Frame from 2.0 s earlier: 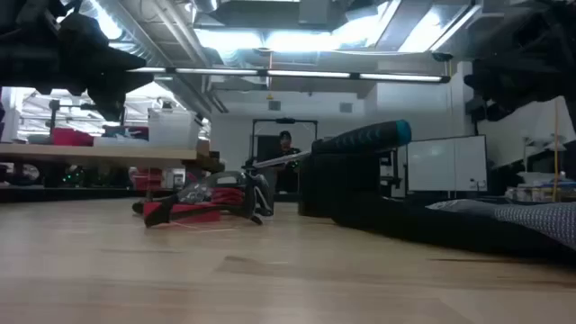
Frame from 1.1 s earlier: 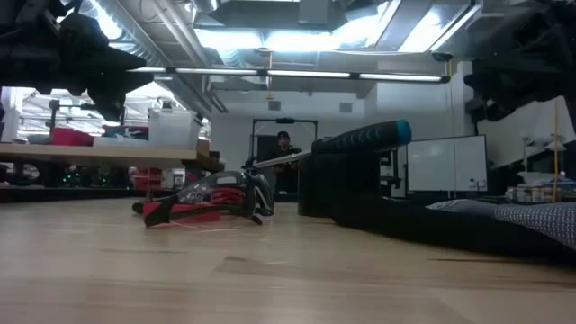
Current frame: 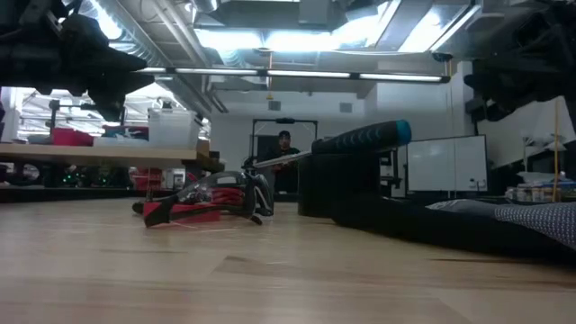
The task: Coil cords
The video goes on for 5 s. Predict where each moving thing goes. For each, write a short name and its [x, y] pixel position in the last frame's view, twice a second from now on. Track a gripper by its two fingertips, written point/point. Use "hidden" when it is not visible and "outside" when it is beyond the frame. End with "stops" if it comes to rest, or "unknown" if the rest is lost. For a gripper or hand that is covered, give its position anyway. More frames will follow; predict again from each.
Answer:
robot's left gripper: [153, 82]/[148, 70] [157, 79]/[154, 65] [160, 84]/[158, 69] [162, 114]/[165, 90] [153, 163]/[165, 137] [169, 166]/[183, 140] [177, 192]/[198, 168] [199, 203]/[221, 178] [208, 193]/[215, 186] [211, 192]/[215, 187] [211, 195]/[219, 186]
robot's right gripper: [481, 74]/[464, 88] [463, 61]/[452, 75] [456, 56]/[448, 70] [456, 52]/[448, 69] [457, 43]/[449, 62] [457, 43]/[449, 62] [457, 45]/[449, 64] stops

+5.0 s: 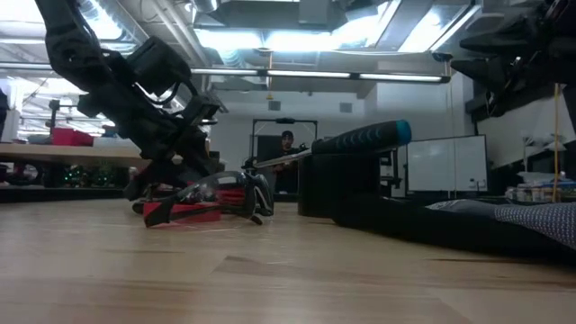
black spool of red wire: [230, 193] [230, 193] [230, 193] [217, 187] [208, 179] [200, 174] [192, 180] [188, 181] [177, 183] [164, 184] [164, 184]
robot's left gripper: [211, 195]/[219, 186] [212, 193]/[220, 185] [211, 183]/[218, 174] [173, 205]/[183, 196] [191, 185]/[200, 175] [204, 143]/[211, 132] [199, 147]/[206, 139] [179, 143]/[186, 135] [161, 148]/[169, 142] [134, 154]/[143, 152] [142, 157]/[147, 157]

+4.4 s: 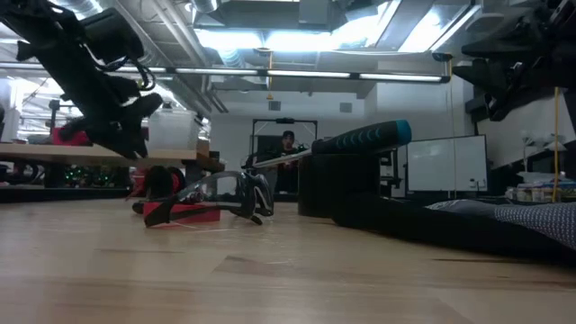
black spool of red wire: [164, 184] [164, 184] [164, 184] [165, 184] [169, 184] [169, 184] [169, 184] [174, 184] [180, 184] [176, 184] [175, 184]
robot's left gripper: [136, 155]/[145, 153] [140, 158]/[146, 158] [153, 153]/[154, 155] [155, 168]/[155, 172] [159, 158]/[160, 162] [161, 159]/[160, 164] [162, 162]/[160, 167] [160, 179]/[158, 184] [168, 174]/[168, 175] [172, 171]/[172, 173] [172, 171]/[172, 173]

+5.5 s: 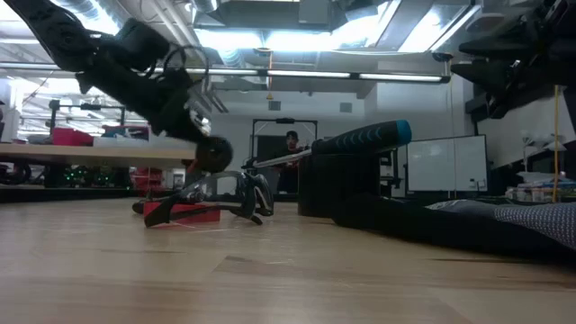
black spool of red wire: [212, 155] [252, 77] [295, 38] [301, 23] [307, 9] hidden hidden hidden hidden [331, 1] [331, 3]
robot's left gripper: [210, 140]/[210, 140] [241, 67]/[241, 67] [283, 25]/[283, 25] outside outside outside outside outside outside outside outside
robot's right gripper: [457, 52]/[449, 71] [453, 32]/[444, 51] [411, 12]/[404, 33] [356, 15]/[354, 35] outside/[316, 18] outside/[316, 12] outside/[315, 8] outside/[315, 5] [315, 14]/[315, 15] [313, 27]/[313, 28] [313, 30]/[313, 30]

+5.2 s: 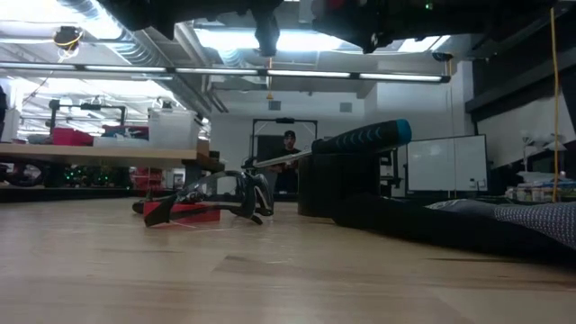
black spool of red wire: [331, 5] [328, 49] [295, 44] [297, 18] [293, 4] [282, 7] [280, 31] [272, 43] [254, 35] [247, 34] [254, 44]
robot's left gripper: outside [315, 29]/[315, 29] [285, 26]/[285, 26] outside outside outside outside [261, 33]/[261, 33] [242, 20]/[242, 20] outside outside
robot's right gripper: [313, 30]/[313, 30] [318, 32]/[318, 32] [337, 44]/[337, 45] [305, 79]/[305, 79] [295, 83]/[295, 83] [275, 50]/[276, 51] [274, 39]/[274, 39] [311, 72]/[311, 73] [334, 91]/[334, 91] [308, 101]/[308, 101] [268, 95]/[269, 95]

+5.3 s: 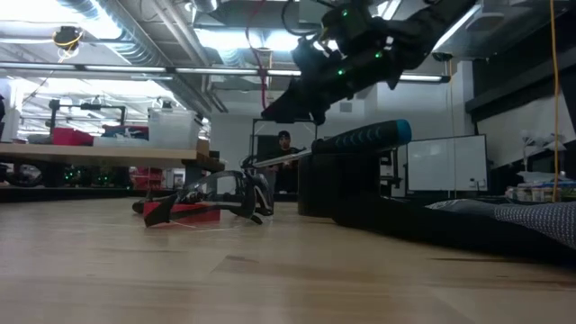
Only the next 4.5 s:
black spool of red wire: [258, 50] [239, 60] [219, 71] [196, 90] [193, 115] [225, 99] [259, 49] [268, 7] [265, 60] [271, 62]
robot's left gripper: outside outside [226, 11]/[226, 11] [195, 69]/[195, 69] [194, 97]/[194, 97] [223, 82]/[223, 82] [255, 24]/[255, 24] outside outside outside
robot's right gripper: [265, 117]/[265, 117] [260, 90]/[260, 90] [253, 56]/[253, 57] [261, 35]/[261, 36] [282, 41]/[282, 42] [284, 67]/[284, 68] [274, 99]/[274, 100] [256, 103]/[257, 103] [250, 122]/[250, 122] [257, 129]/[257, 129]

